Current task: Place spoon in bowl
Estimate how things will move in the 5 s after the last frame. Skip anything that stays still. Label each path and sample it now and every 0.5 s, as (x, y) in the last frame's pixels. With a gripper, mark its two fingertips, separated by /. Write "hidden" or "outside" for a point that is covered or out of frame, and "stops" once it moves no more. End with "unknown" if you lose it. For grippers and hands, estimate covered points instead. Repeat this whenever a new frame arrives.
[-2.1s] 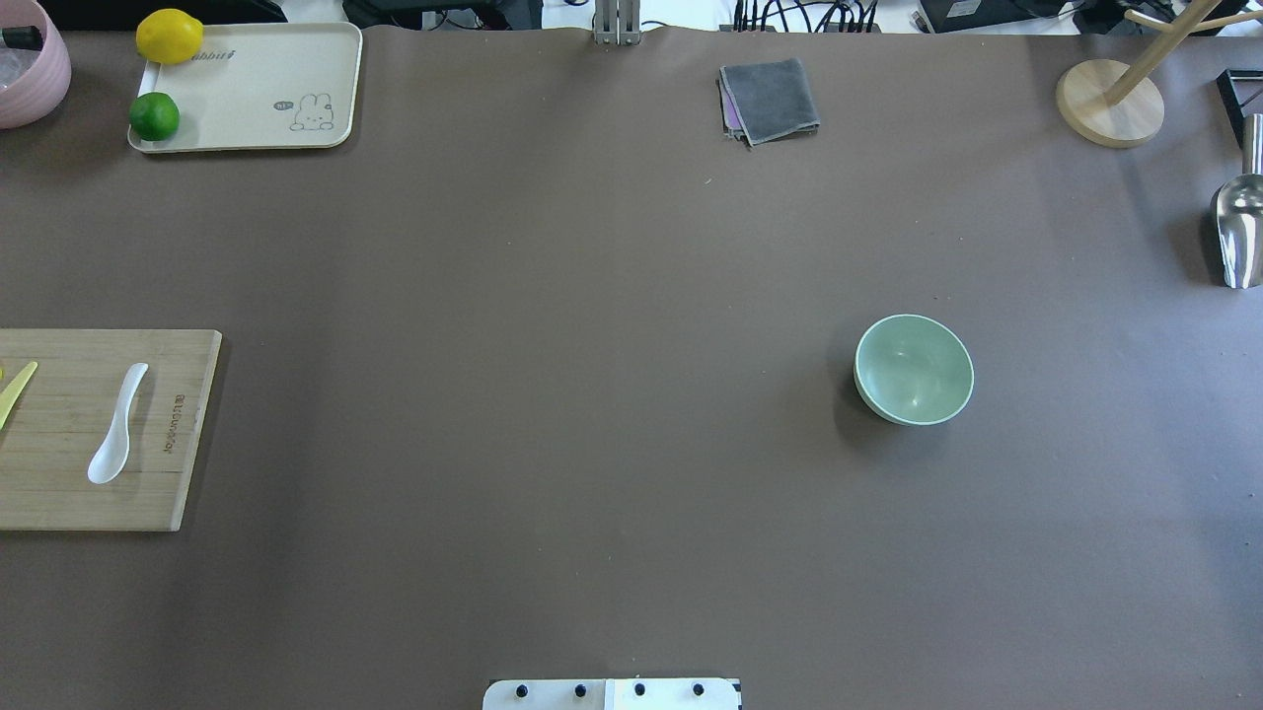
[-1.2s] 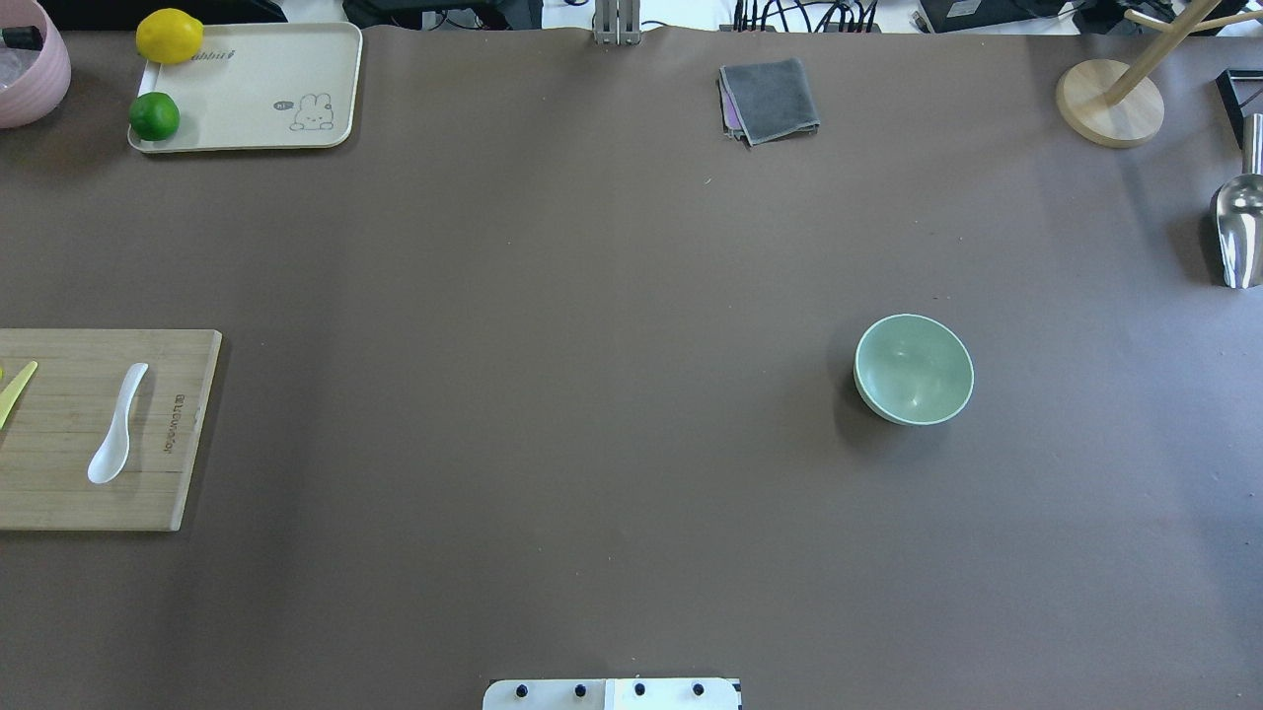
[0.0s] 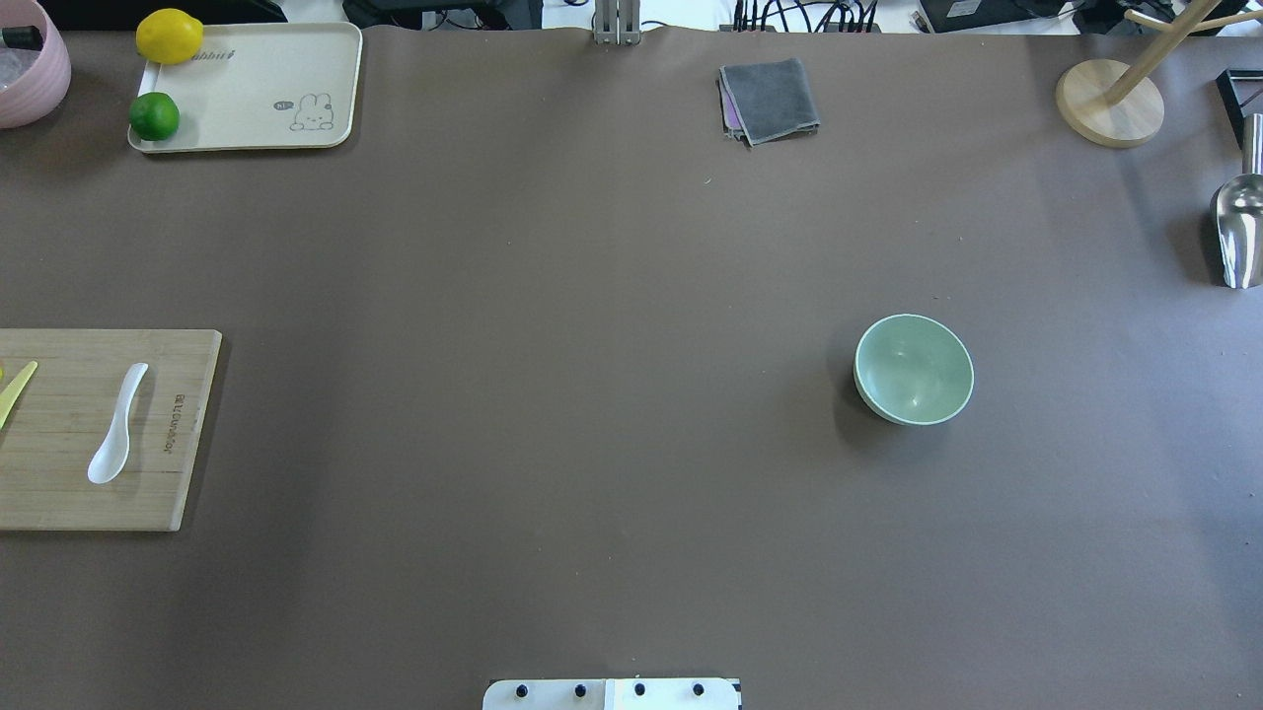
light green bowl: (914, 369) (914, 369) (914, 369) (914, 369) (914, 369) (914, 369) (914, 369) (829, 371) (741, 373) (666, 377) (645, 387)
robot's left gripper: outside outside outside outside outside outside outside outside/(19, 330) (15, 379)/(84, 372) (71, 385)/(129, 383) (96, 390)/(148, 389)
robot's right gripper: outside outside (1209, 319)/outside (1078, 341)/(1139, 334) (970, 366)/(1028, 360) (941, 371)/(992, 368) (945, 376)/(961, 376) (906, 358)/(910, 358) (778, 363)/(782, 364) (713, 394)/(716, 394) (693, 400)/(696, 401)

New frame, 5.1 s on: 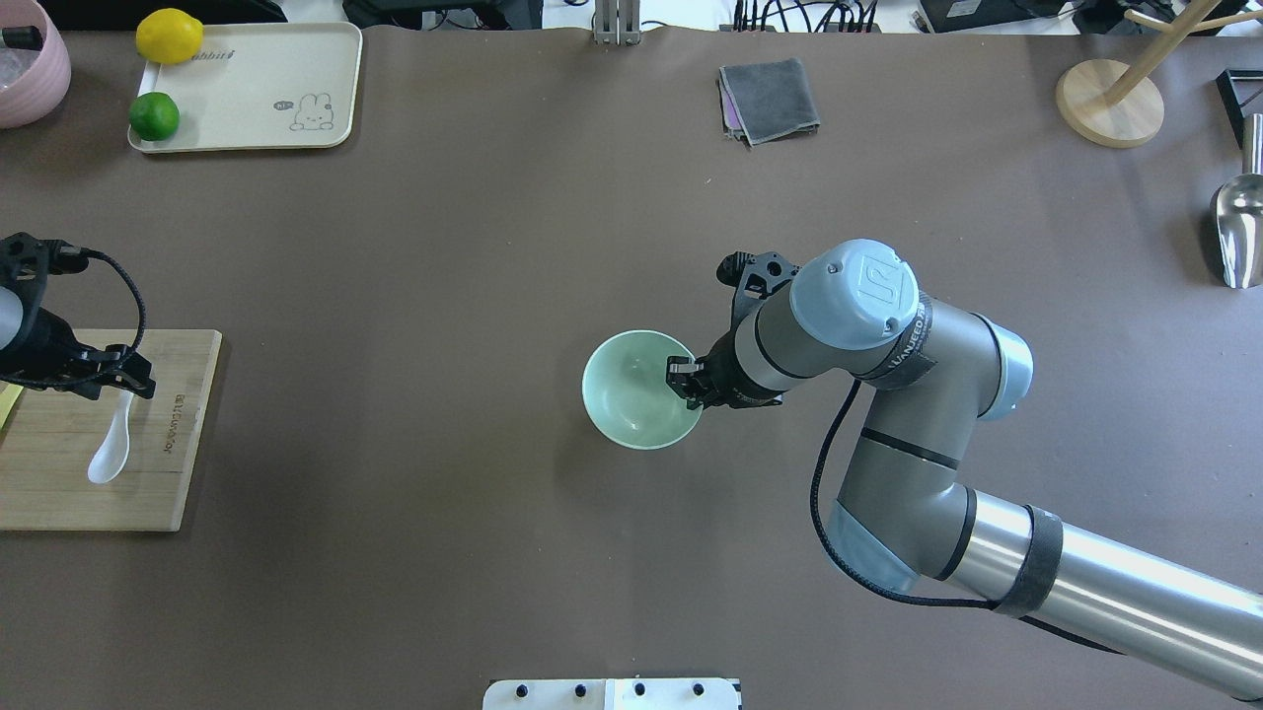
white soup spoon: (116, 428) (116, 428) (116, 428) (155, 409) (204, 386) (294, 370) (470, 367) (590, 371) (618, 385) stops
robot's left gripper: (99, 391)/(149, 390) (108, 394)/(145, 393) (113, 396)/(143, 396) (118, 399)/(143, 399) (150, 384)/(163, 384) (312, 313)/(326, 312) (491, 323)/(505, 321) (584, 333)/(598, 331) (567, 327)/(629, 316) (412, 281)/(492, 276) (118, 202)/(199, 223)
robot's right gripper: (691, 401)/(694, 402) (685, 406)/(688, 406) (679, 407)/(683, 408) (659, 401)/(702, 408) (700, 340)/(770, 358) (895, 292)/(963, 299) (1046, 302)/(1113, 300) (1092, 310)/(1160, 306) (1104, 299)/(1173, 296) (1159, 270)/(1230, 269) outside

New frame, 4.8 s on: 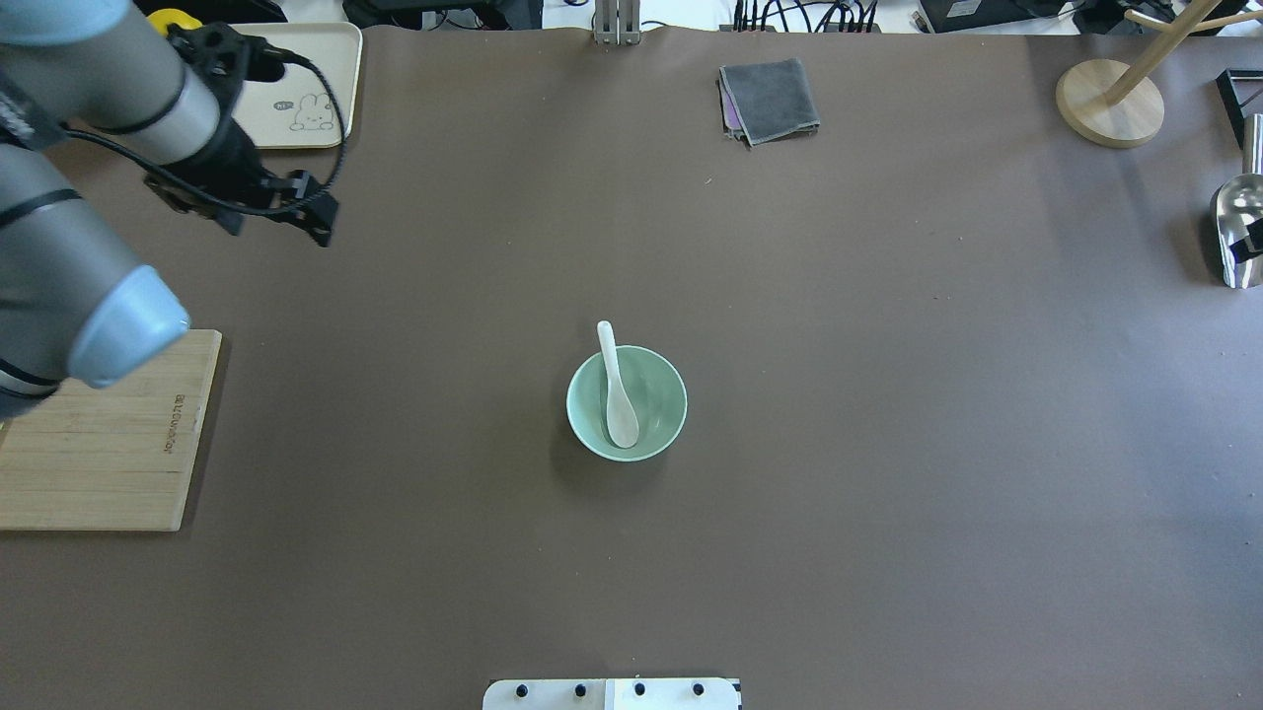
robot's left gripper: (241, 227)/(323, 238) outside outside outside outside outside outside outside outside outside outside
robot's right gripper: (1236, 256)/outside outside outside outside outside outside outside stops

